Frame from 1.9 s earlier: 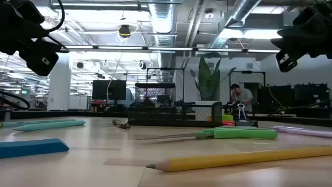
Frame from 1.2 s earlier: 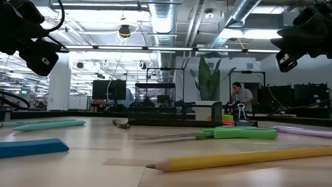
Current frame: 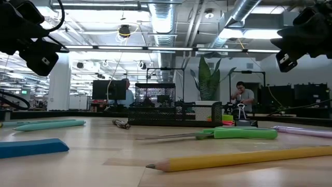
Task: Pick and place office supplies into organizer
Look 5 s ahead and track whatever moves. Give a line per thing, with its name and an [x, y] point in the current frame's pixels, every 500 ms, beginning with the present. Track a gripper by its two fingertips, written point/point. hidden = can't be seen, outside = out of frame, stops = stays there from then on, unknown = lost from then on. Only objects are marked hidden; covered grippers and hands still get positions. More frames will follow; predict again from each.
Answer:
black binder clip: [243, 119] [243, 119] [243, 119] [243, 119] [243, 119] [243, 119] [243, 119] [242, 119] [242, 119] [216, 100] [184, 77]
robot's left gripper: [58, 48]/[46, 35] [65, 48]/[56, 37] [80, 41]/[78, 29] [85, 37]/[84, 25] [87, 43]/[88, 33] [86, 52]/[89, 44] [86, 53]/[89, 45] [86, 54]/[89, 46] [86, 54]/[89, 46] [86, 57]/[89, 49] [86, 57]/[89, 49]
robot's right gripper: [278, 38]/[273, 44] [278, 38]/[273, 44] [274, 28]/[269, 35] [269, 11]/[266, 18] [253, 65]/[252, 74] [251, 83]/[248, 89] [246, 101]/[244, 104] [238, 117]/[237, 118] [236, 128]/[235, 128] [231, 121]/[231, 122] [185, 38]/[185, 38]

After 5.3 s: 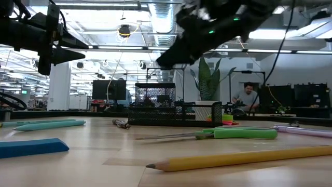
black binder clip: [165, 63] [151, 86] [150, 101] stops
black binder clip: [289, 125] [289, 125] [289, 125] [289, 125] [289, 125] [289, 125] [289, 125] [290, 125] [253, 93] [192, 76] [166, 86]
robot's right gripper: [154, 67]/[155, 67] [146, 84]/[147, 84] [156, 75]/[158, 74] [257, 69]/[256, 69] [300, 106]/[299, 105] [301, 125]/[300, 122] [307, 134]/[303, 129] [306, 134]/[301, 132] [271, 106]/[269, 108] [175, 53]/[177, 62] [161, 93]/[164, 96]

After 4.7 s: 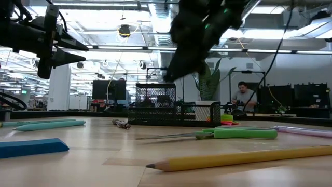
black binder clip: [169, 78] [165, 92] [163, 100] stops
multicolored sticky note pad: [223, 120] [223, 120] [223, 120] [223, 120] [223, 120] [221, 120] [213, 109] [202, 91] [196, 100] [194, 116] [194, 116]
robot's left gripper: [86, 59]/[89, 50] [87, 59]/[89, 50] [88, 56]/[88, 46] [88, 57]/[89, 47] [88, 57]/[89, 48] [88, 58]/[89, 48] [88, 57]/[89, 48] [88, 56]/[89, 46] [88, 57]/[89, 46] [88, 51]/[88, 40] [100, 38]/[99, 28]
robot's right gripper: [167, 78]/[170, 84] [155, 77]/[158, 81] [189, 34]/[190, 43] [245, 68]/[246, 74] [225, 109]/[227, 110] [227, 132]/[229, 130] [244, 109]/[244, 109] [205, 67]/[205, 67] [205, 108]/[205, 107] [197, 93]/[197, 92] [175, 47]/[177, 50]

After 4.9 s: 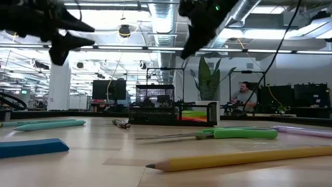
multicolored sticky note pad: [194, 116] [194, 116] [194, 116] [194, 116] [194, 116] [194, 116] [194, 116] [194, 116] [190, 116] [188, 116] [186, 116]
blue eraser: [31, 149] [31, 149] [31, 149] [31, 149] [31, 149] [30, 148] [28, 148] [91, 55] [140, 87] [154, 105] [161, 114]
robot's left gripper: [96, 41]/[95, 30] [105, 44]/[107, 38] [101, 41]/[103, 35] [99, 46]/[101, 39] [98, 48]/[100, 41] [97, 49]/[99, 43] [97, 50]/[99, 43] [97, 49]/[100, 42] [98, 47]/[101, 40] [98, 47]/[101, 40] [99, 44]/[102, 37]
robot's right gripper: [181, 59]/[182, 60] outside [126, 4]/[118, 14] outside/[41, 3] outside outside outside [83, 49]/[83, 51] [141, 99]/[142, 99] [154, 107]/[156, 105] [156, 105]/[160, 102]

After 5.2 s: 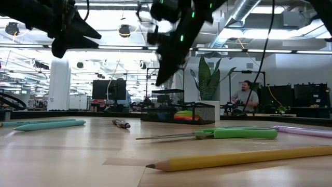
teal pencil: [34, 123] [34, 123] [34, 123] [35, 122] [36, 122] [37, 122] [73, 106] [110, 73] [132, 65] [140, 111] [130, 124]
robot's left gripper: [99, 46]/[101, 38] [58, 95]/[63, 88] outside outside outside outside [42, 110]/[42, 110] [103, 69]/[103, 69] [128, 42]/[129, 42] [160, 35]/[160, 35] [156, 54]/[156, 49]
robot's right gripper: [156, 86]/[159, 85] [160, 17]/[162, 21] [159, 31]/[162, 34] [161, 40]/[163, 43] [159, 39]/[161, 42] [159, 39]/[161, 42] [165, 34]/[167, 37] outside outside [206, 1]/[207, 6] outside/[214, 2]

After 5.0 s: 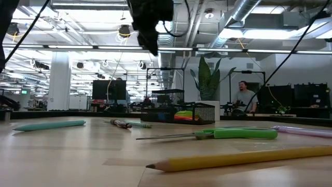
teal pencil: [129, 124] [129, 124] [129, 124] [127, 124] [123, 123] [130, 123] [146, 124] stops
dark red pen: [121, 124] [121, 124] [121, 124] [122, 124] [127, 122] [143, 107] [162, 73] [163, 70] [168, 86] [169, 96] [172, 97]
robot's left gripper: [159, 56]/[158, 50] [134, 93]/[130, 90] [124, 107]/[116, 108] [118, 125]/[109, 126] [114, 133]/[108, 134] [135, 115]/[134, 115] [159, 58]/[158, 58] [157, 66]/[156, 66] [162, 79]/[161, 80] [161, 86]/[159, 87] [163, 86]/[161, 88]
robot's right gripper: outside/[214, 1] outside/[215, 0] outside/[215, 0] outside/[214, 0] outside/[214, 0] outside/[215, 0] outside outside outside outside outside

